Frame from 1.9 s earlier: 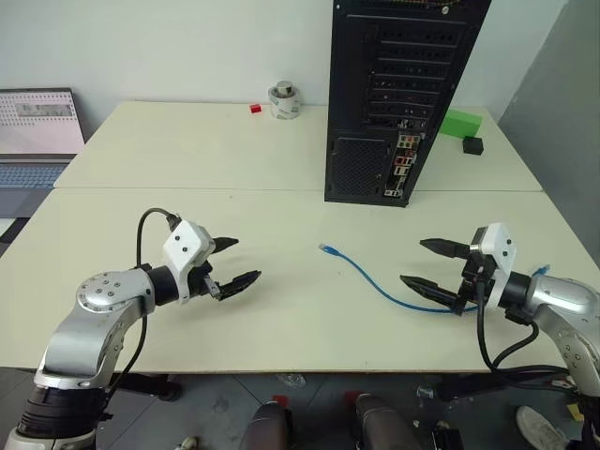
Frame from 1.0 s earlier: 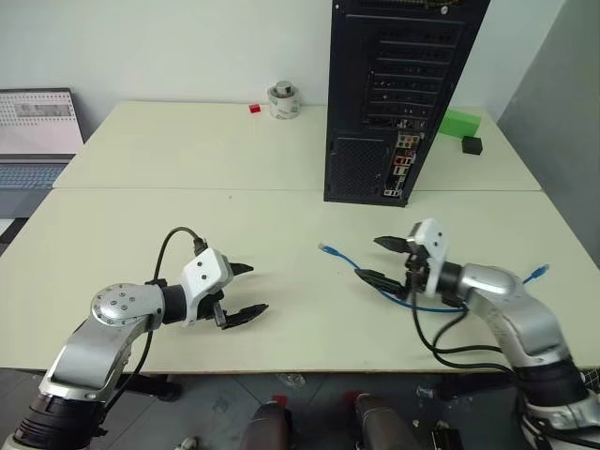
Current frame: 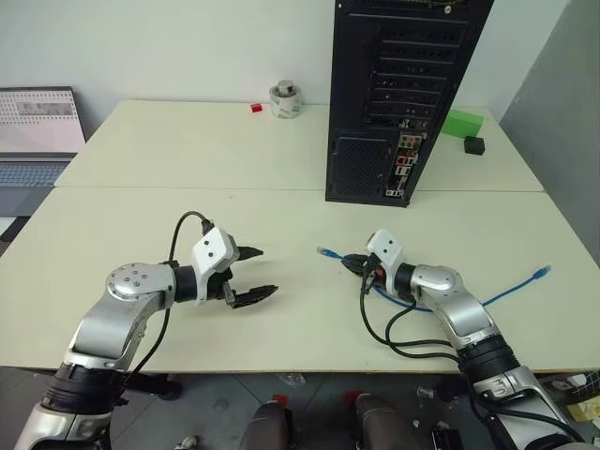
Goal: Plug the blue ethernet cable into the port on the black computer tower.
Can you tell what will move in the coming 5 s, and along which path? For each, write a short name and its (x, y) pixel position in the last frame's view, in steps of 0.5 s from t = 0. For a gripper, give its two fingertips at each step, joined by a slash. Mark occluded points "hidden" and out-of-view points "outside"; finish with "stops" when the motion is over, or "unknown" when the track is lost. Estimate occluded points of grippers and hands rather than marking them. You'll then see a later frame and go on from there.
blue ethernet cable: (433, 309) (416, 311) (412, 314) (413, 315) (413, 313) (413, 312) (413, 312) (413, 312) (414, 315) (416, 316) (418, 309)
left gripper: (263, 252)/(278, 288) (286, 253)/(294, 290) (296, 262)/(298, 284) (295, 270)/(295, 279) (294, 271)/(295, 283) (299, 271)/(299, 288) (302, 271)/(302, 288) (304, 275)/(304, 284) (307, 273)/(306, 281) (314, 263)/(312, 273) (316, 250)/(312, 262)
right gripper: (342, 257)/(340, 262) (321, 272)/(320, 276) (319, 275)/(318, 279) (319, 275)/(318, 279) (320, 274)/(319, 279) (320, 274)/(320, 279) (321, 275)/(320, 280) (321, 276)/(320, 281) (323, 269)/(320, 285) (333, 249)/(323, 275) (323, 246)/(310, 268)

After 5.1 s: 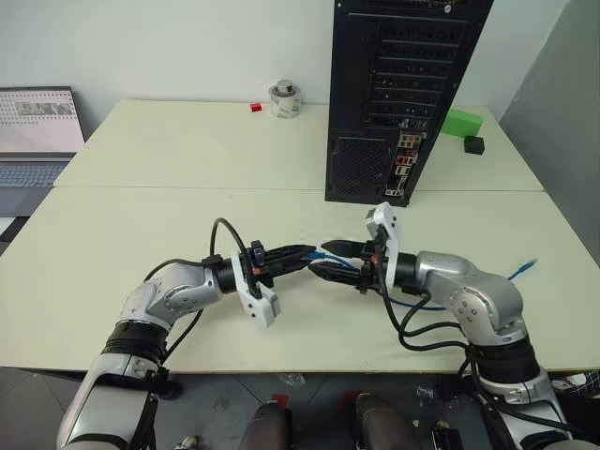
blue ethernet cable: (418, 307) (416, 308) (415, 310) (421, 305) (441, 284) (444, 284) (444, 284) (444, 284) (443, 283) (441, 280) (438, 279)
left gripper: (316, 247)/(312, 260) (314, 245)/(310, 257) (314, 243)/(311, 258) (305, 217)/(311, 246) (305, 187)/(320, 213) (319, 169)/(333, 193) (317, 168)/(331, 192) (314, 167)/(328, 188) stops
right gripper: (321, 246)/(307, 266) (311, 248)/(307, 256) (311, 249)/(309, 256) (329, 230)/(327, 235) (386, 172)/(382, 177) (406, 165)/(401, 168) (407, 163)/(402, 167) (407, 162)/(402, 166) (405, 161)/(400, 165) stops

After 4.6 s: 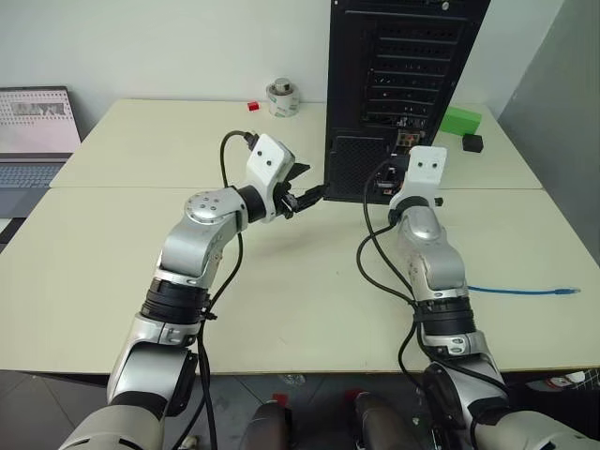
blue ethernet cable: (440, 279) (437, 278) (435, 277) (433, 277) (433, 277) (432, 277) (432, 277) (431, 277) (431, 277) (427, 273) (418, 271)
right gripper: (402, 161)/(397, 165) (401, 161)/(396, 165) (400, 161)/(395, 164) (398, 160)/(394, 164) (398, 160)/(393, 164) (398, 160)/(393, 163) (397, 159)/(393, 163) (397, 159)/(393, 163) (397, 159)/(393, 163) (393, 158)/(388, 162) (384, 158)/(380, 162)

